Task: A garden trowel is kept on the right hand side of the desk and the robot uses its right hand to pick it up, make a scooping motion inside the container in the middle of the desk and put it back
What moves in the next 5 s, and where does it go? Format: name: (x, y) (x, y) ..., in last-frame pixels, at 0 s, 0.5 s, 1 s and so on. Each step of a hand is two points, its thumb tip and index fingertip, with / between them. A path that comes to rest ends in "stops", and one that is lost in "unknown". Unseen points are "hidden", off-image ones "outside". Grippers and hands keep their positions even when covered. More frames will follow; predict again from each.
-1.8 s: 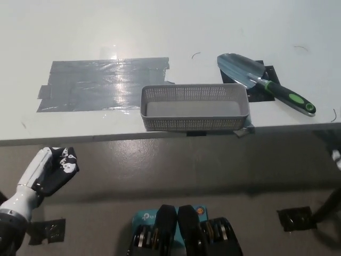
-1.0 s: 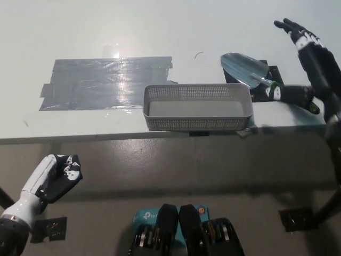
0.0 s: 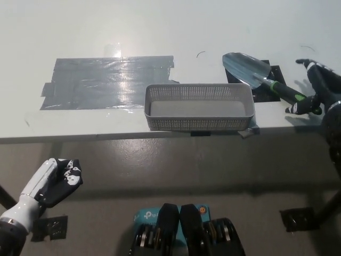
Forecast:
garden trowel with green-black handle: (266, 83) (266, 83) (266, 83) (265, 83) (265, 83) (261, 82) (276, 82) (280, 83) (279, 82) (281, 81) (295, 73)
left robot hand: (76, 161)/(67, 162) (77, 163)/(68, 164) (77, 164)/(68, 164) (78, 164)/(69, 164) (84, 164)/(75, 164) (93, 163)/(84, 163) (93, 163)/(84, 163) (92, 161)/(83, 160) (93, 161)/(84, 160) (93, 163)/(84, 162) (91, 165)/(82, 163)
right robot hand: (286, 110)/(296, 61) (294, 110)/(303, 66) (277, 110)/(282, 74) (266, 109)/(273, 82) (265, 106)/(279, 86) (263, 104)/(277, 85) (279, 101)/(283, 82) (285, 102)/(284, 82) (284, 101)/(284, 81) (286, 99)/(288, 79) (303, 93)/(303, 72)

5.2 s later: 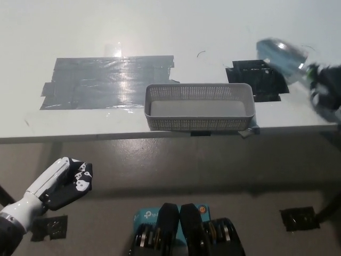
garden trowel with green-black handle: (303, 69) (302, 31) (284, 47) (253, 84) (256, 68) (262, 59) (271, 86) (297, 77) (268, 79) (270, 88) (240, 92)
left robot hand: (89, 165)/(80, 164) (88, 173)/(79, 172) (87, 178)/(78, 177) (85, 181)/(77, 180) (84, 182)/(75, 180) (85, 175)/(76, 173) (85, 170)/(76, 167) (86, 170)/(77, 167) (90, 167)/(81, 165) (93, 165)/(85, 162) (102, 166)/(93, 163)
right robot hand: (313, 90)/(312, 68) (318, 49)/(312, 28) (302, 61)/(291, 42) (273, 97)/(258, 78) (282, 80)/(261, 62) (287, 65)/(267, 51) (294, 88)/(275, 74) (321, 78)/(305, 65) (289, 80)/(272, 68) (290, 88)/(272, 75) (261, 95)/(243, 79)

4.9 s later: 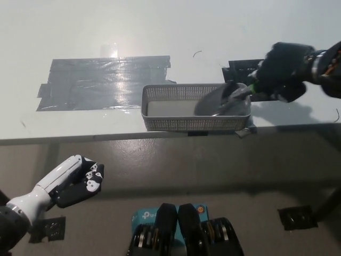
garden trowel with green-black handle: (247, 91) (213, 96) (221, 109) (222, 109) (218, 80) (215, 41) (235, 26) (275, 50) (278, 75) (278, 84) (283, 83)
left robot hand: (101, 166)/(92, 163) (106, 165)/(97, 162) (112, 170)/(103, 166) (117, 180)/(109, 175) (116, 193)/(108, 189) (115, 203)/(107, 199) (110, 210)/(102, 206) (107, 211)/(99, 208) (104, 212)/(96, 208) (100, 216)/(92, 213) (97, 222)/(88, 220)
right robot hand: (268, 94)/(249, 78) (234, 99)/(217, 84) (239, 132)/(232, 100) (239, 133)/(234, 101) (236, 98)/(230, 74) (234, 55)/(230, 34) (254, 40)/(253, 20) (290, 65)/(291, 46) (292, 90)/(293, 72) (295, 100)/(293, 87) (302, 99)/(298, 90)

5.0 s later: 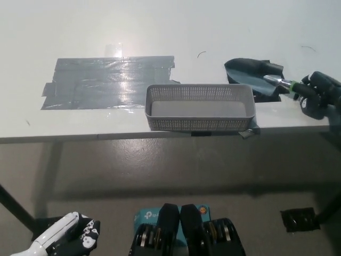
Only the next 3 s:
garden trowel with green-black handle: (283, 83) (279, 76) (272, 86) (271, 88) stops
left robot hand: (97, 222)/(88, 220) (96, 224)/(87, 221) (91, 223)/(82, 220) (88, 225)/(80, 223) (88, 226)/(80, 224) (89, 221)/(81, 219) (90, 217)/(81, 214)
right robot hand: (302, 99)/(298, 90) (295, 95)/(291, 88) (292, 104)/(292, 76) (295, 102)/(290, 65) (285, 88)/(278, 54) (266, 164)/(259, 134) (254, 223)/(247, 196)

